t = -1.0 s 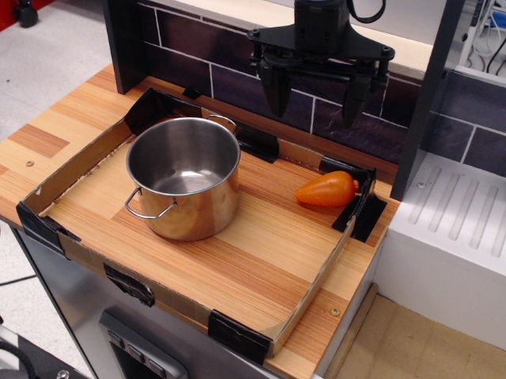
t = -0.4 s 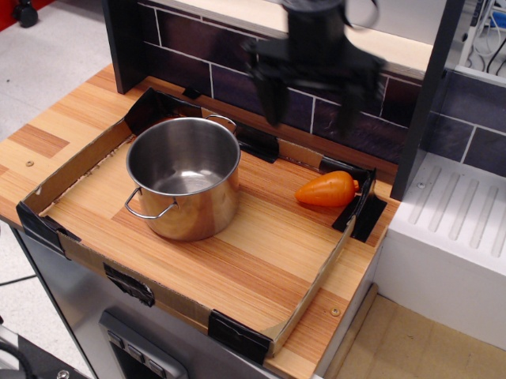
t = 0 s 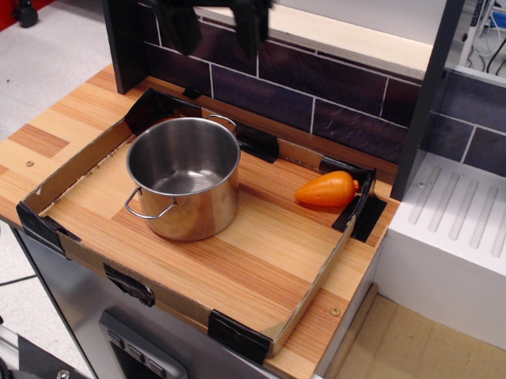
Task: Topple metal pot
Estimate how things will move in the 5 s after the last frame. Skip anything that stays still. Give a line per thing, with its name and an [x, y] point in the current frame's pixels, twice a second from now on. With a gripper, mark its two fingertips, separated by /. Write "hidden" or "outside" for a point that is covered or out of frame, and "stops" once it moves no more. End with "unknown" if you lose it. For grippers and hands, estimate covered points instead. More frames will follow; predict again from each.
stainless steel pot: [185, 178] [185, 178] [185, 178] [185, 178] [185, 178] [194, 175] [215, 171] [174, 158] [183, 162] [185, 179] [188, 184]
black robot gripper: [187, 54]/[251, 60] [124, 78]/[181, 90] [103, 112]/[159, 126] [110, 149]/[162, 167] [121, 158]/[157, 171] [135, 155]/[149, 159] [161, 141]/[170, 144] [137, 127]/[146, 131] [149, 126]/[158, 132] [166, 162]/[175, 169] [166, 158]/[212, 194]

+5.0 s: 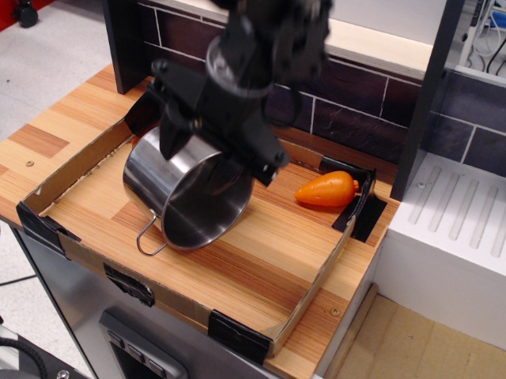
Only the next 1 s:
black robot gripper: [166, 158]/[212, 194] [161, 114]/[235, 147] outside

